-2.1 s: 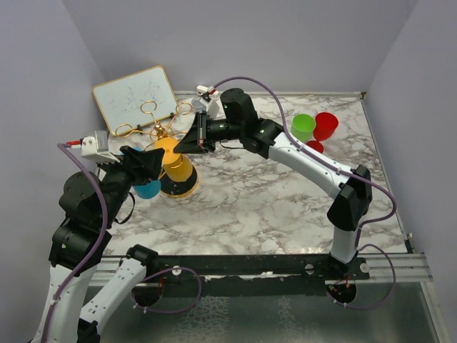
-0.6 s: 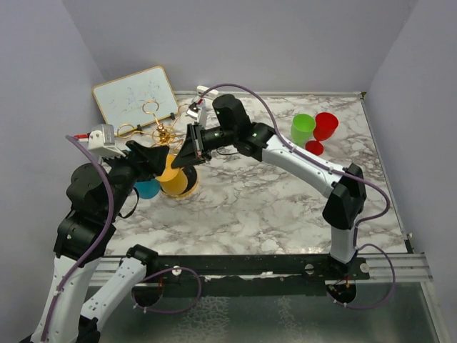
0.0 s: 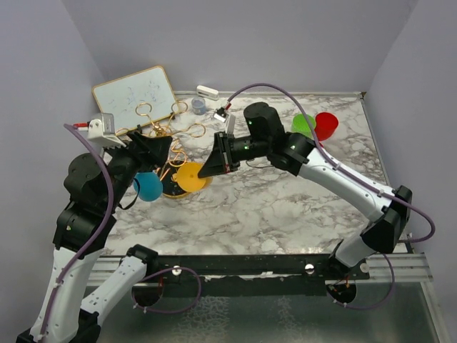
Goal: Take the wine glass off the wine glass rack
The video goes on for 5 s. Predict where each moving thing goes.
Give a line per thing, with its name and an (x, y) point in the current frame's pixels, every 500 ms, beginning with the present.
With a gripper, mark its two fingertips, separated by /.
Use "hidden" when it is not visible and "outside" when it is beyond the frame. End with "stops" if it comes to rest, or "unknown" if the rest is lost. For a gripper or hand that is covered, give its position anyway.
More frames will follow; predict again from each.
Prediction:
yellow wine glass: (193, 177) (283, 106) (266, 103) (265, 95) (252, 105) (252, 119) (209, 125) (192, 132) (196, 137) (202, 136) (212, 120)
robot's left gripper: (156, 138)/(171, 136) (186, 125)/(201, 124) (218, 127)/(225, 122) (225, 133)/(231, 125) (229, 133)/(232, 128) (229, 135)/(229, 134) (179, 130)/(179, 130) (155, 147)/(156, 147) (161, 147)/(162, 147) (165, 144)/(165, 144) (164, 143)/(173, 142)
robot's right gripper: (199, 175)/(199, 175) (266, 131)/(268, 130) (252, 138)/(253, 137) (249, 134)/(251, 132) (241, 141)/(242, 139) (237, 143)/(239, 140) (253, 149)/(262, 139) (243, 99)/(245, 98) (227, 132)/(232, 118) (222, 136)/(227, 124) (224, 128)/(225, 127)

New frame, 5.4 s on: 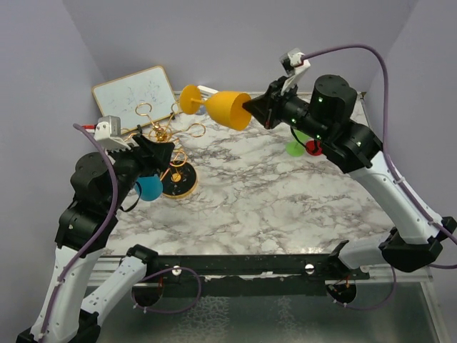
yellow wine glass: (220, 108) (284, 58) (337, 76) (347, 97) (347, 121) (348, 129) (345, 136) stops
robot's left gripper: (156, 145)/(173, 142) (154, 143)/(171, 141) (159, 142)/(176, 139) (165, 141)/(181, 139) (167, 144)/(183, 142) (166, 145)/(182, 142) (165, 146)/(180, 144) (161, 149)/(177, 146) (157, 150)/(176, 147) (145, 137)/(167, 132) (148, 102)/(172, 93)
robot's right gripper: (244, 103)/(246, 102) (299, 55)/(301, 55) (350, 86)/(351, 88) (367, 111)/(368, 112) (355, 139)/(356, 141) (360, 137)/(361, 138) (358, 142)/(359, 144) (358, 135)/(360, 138) (322, 108)/(332, 118) (233, 129)/(244, 128) (239, 135)/(251, 132)

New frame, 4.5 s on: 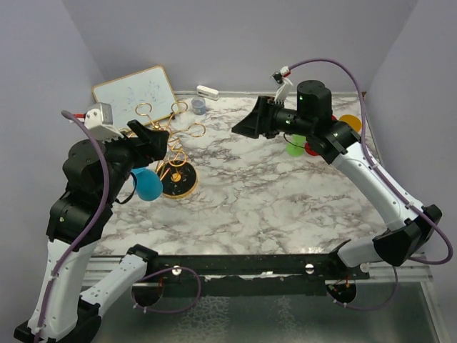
robot's left gripper: (144, 137)/(167, 131) (148, 101)/(172, 93) (101, 74)/(122, 60) (98, 144)/(110, 128) (111, 157)/(120, 140) (119, 164)/(130, 149) (124, 172)/(134, 157) (127, 171)/(134, 161) (124, 167)/(127, 162) (125, 166)/(126, 164) (125, 171)/(129, 164)
robot's right gripper: (233, 129)/(244, 128) (239, 135)/(251, 132) (240, 136)/(251, 131) (244, 134)/(257, 128) (244, 134)/(257, 129) (243, 135)/(255, 130) (242, 134)/(254, 129) (242, 140)/(254, 136) stops

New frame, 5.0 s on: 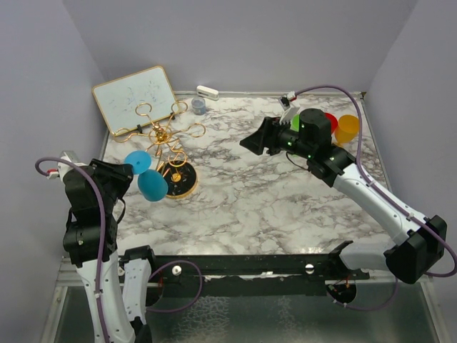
blue wine glass: (147, 177) (147, 178) (138, 179) (137, 171) (140, 163) (127, 157) (115, 135) (167, 112) (219, 97) (237, 109) (245, 117)
robot's left gripper: (125, 171)/(129, 164) (128, 165)/(129, 163) (127, 161)/(127, 161) (127, 152)/(128, 152) (131, 147)/(131, 147) (117, 144)/(117, 144) (92, 114)/(92, 114) (143, 71)/(143, 71) (206, 87)/(206, 87) (229, 101)/(229, 101) (237, 108)/(237, 108)
robot's right gripper: (241, 142)/(253, 140) (241, 143)/(253, 140) (241, 144)/(253, 143) (240, 142)/(251, 141) (239, 141)/(250, 139) (239, 140)/(250, 139) (239, 137)/(250, 134) (245, 143)/(250, 134) (246, 133)/(250, 121) (252, 131)/(258, 120) (251, 129)/(256, 121)

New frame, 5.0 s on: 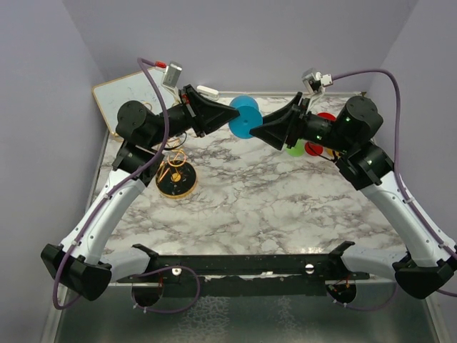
blue wine glass: (246, 117) (252, 112) (265, 111) (274, 105) (269, 110) (260, 116) (258, 134) (211, 127) (227, 131) (241, 138) (247, 138)
robot's left gripper: (238, 109)/(238, 109) (226, 108)/(233, 112) (217, 126)/(228, 126) (227, 145)/(235, 140) (229, 142)/(235, 136) (233, 142)/(235, 139) (231, 142)/(231, 142) (178, 135)/(179, 135) (192, 135)/(193, 134) (209, 135)/(209, 135) (214, 132)/(215, 132)
robot's right gripper: (251, 129)/(255, 121) (253, 131)/(254, 130) (266, 148)/(267, 146) (256, 138)/(258, 136) (253, 140)/(255, 139) (241, 149)/(243, 147) (239, 153)/(244, 147) (255, 148)/(270, 137) (269, 109)/(274, 107) (274, 120)/(280, 112) (271, 129)/(277, 121)

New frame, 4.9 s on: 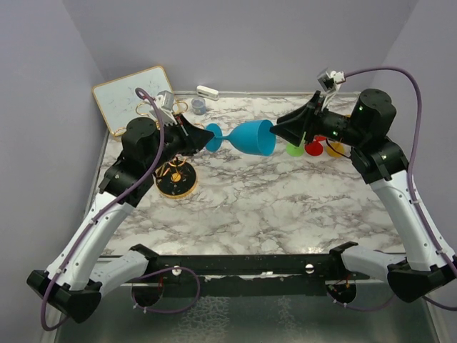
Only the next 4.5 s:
blue wine glass: (246, 138) (249, 137) (253, 131) (269, 120) (283, 126) (290, 149) (305, 154) stops
robot's left gripper: (212, 133)/(213, 133) (217, 132)/(218, 132) (212, 130)/(219, 129) (182, 130)/(196, 126) (179, 132)/(193, 128) (181, 131)/(195, 128) (181, 132)/(195, 129) (181, 133)/(195, 130) (175, 140)/(189, 138) (145, 154)/(161, 152)
robot's right gripper: (271, 127)/(277, 120) (269, 128)/(271, 125) (271, 125)/(272, 125) (292, 114)/(293, 114) (300, 128)/(301, 129) (306, 148)/(308, 149) (319, 155)/(321, 155) (314, 150)/(327, 158) (310, 131)/(331, 141) (306, 133)/(331, 140)

